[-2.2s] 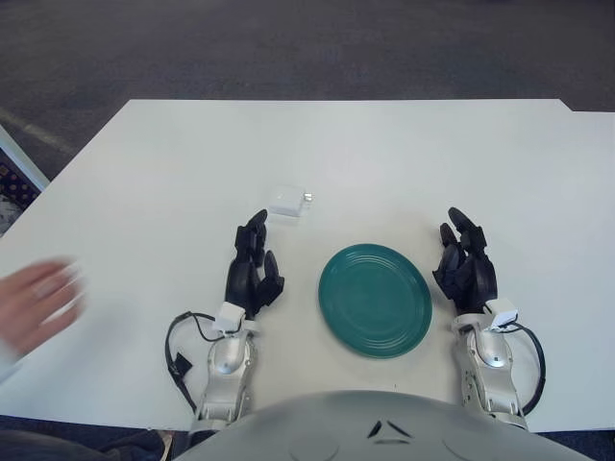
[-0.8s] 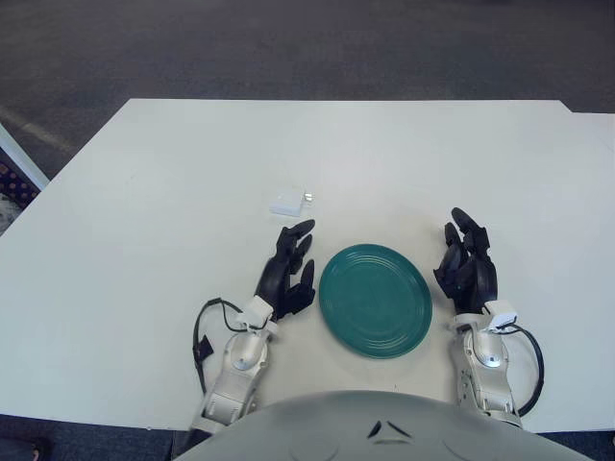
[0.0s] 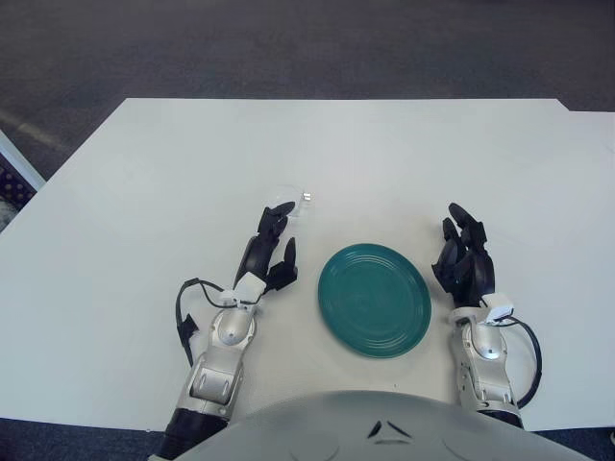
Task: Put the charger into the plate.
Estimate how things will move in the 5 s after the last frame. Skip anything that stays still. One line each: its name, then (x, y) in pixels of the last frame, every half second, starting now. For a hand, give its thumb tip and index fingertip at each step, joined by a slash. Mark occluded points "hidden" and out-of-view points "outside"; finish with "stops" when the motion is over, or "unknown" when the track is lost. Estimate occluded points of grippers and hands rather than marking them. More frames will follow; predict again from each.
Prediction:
left robot hand: (292, 238)/(293, 203) (291, 218)/(292, 182) (294, 194)/(293, 148) (294, 192)/(295, 141) (296, 205)/(307, 155) (285, 213)/(304, 169) (278, 218)/(301, 174) (279, 215)/(299, 172) (280, 212)/(298, 169) (281, 212)/(297, 170) (283, 216)/(299, 175)

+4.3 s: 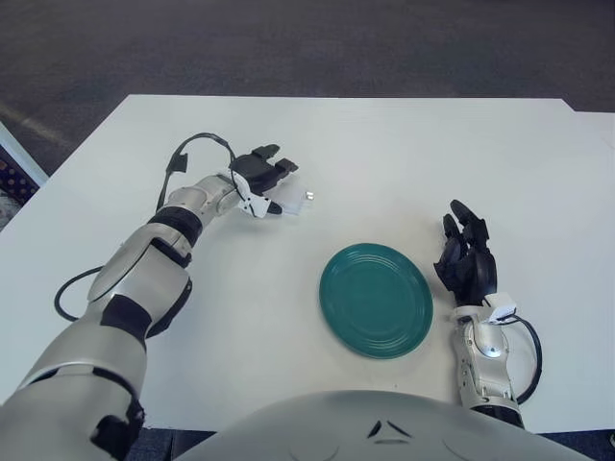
white charger: (289, 201) (291, 200) (292, 200) (294, 200) (298, 200) (302, 201) (305, 188) (316, 158) (349, 209) (367, 280) (370, 307)
left robot hand: (281, 210)/(297, 168) (283, 214)/(298, 173) (285, 218)/(300, 178) (288, 221)/(302, 181) (296, 220)/(307, 181) (305, 219)/(312, 181) (307, 207)/(316, 169) (318, 183)/(332, 136) (343, 237)/(370, 187) (352, 308)/(394, 262) (352, 334)/(398, 293)

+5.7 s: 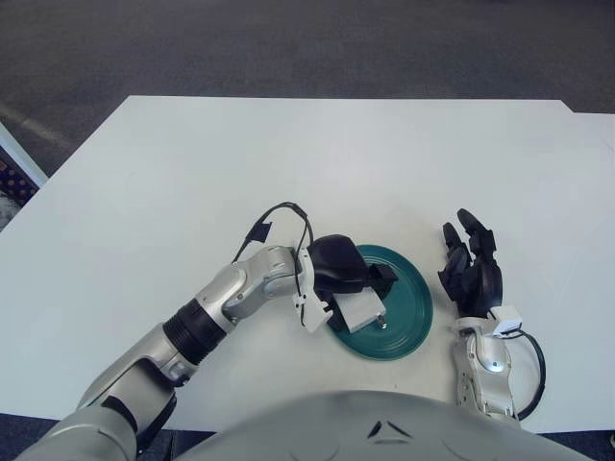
white charger: (359, 306) (362, 299) (366, 292) (373, 287) stops
left robot hand: (341, 328)/(384, 293) (345, 320)/(388, 286) (349, 315)/(390, 280) (359, 314)/(397, 274) (351, 307)/(401, 263) (351, 261)/(394, 207) (340, 193)/(350, 139) (295, 181)/(283, 160) (284, 215)/(276, 196) (285, 209)/(277, 192) (288, 202)/(281, 187)
right robot hand: (446, 224)/(460, 210) (448, 223)/(463, 210) (447, 222)/(461, 210) (438, 220)/(452, 208) (435, 217)/(449, 204) (436, 216)/(449, 202) (437, 216)/(448, 202) (435, 217)/(447, 203) (434, 218)/(446, 204) (432, 219)/(444, 204) (430, 220)/(442, 206)

